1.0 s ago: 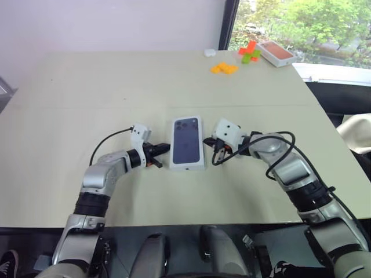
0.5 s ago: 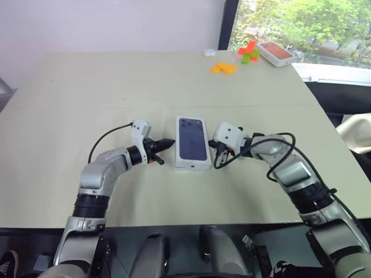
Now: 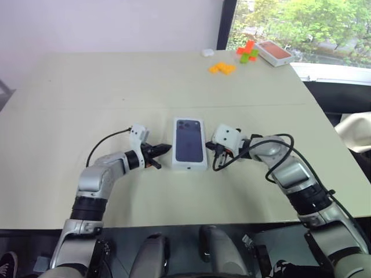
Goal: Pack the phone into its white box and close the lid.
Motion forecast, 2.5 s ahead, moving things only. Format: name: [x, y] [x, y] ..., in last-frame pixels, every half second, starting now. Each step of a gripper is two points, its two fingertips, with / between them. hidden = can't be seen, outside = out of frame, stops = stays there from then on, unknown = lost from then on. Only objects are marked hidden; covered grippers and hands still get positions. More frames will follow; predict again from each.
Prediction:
left gripper: [172, 147]/[171, 145] [161, 135]/[161, 134] [183, 140]/[182, 138] [179, 135]/[177, 133] [180, 129]/[176, 126] [179, 136]/[173, 131]
right gripper: [205, 145]/[206, 144] [215, 137]/[216, 136] [197, 148]/[198, 146] [201, 140]/[202, 139] [199, 127]/[202, 123] [200, 131]/[205, 125]

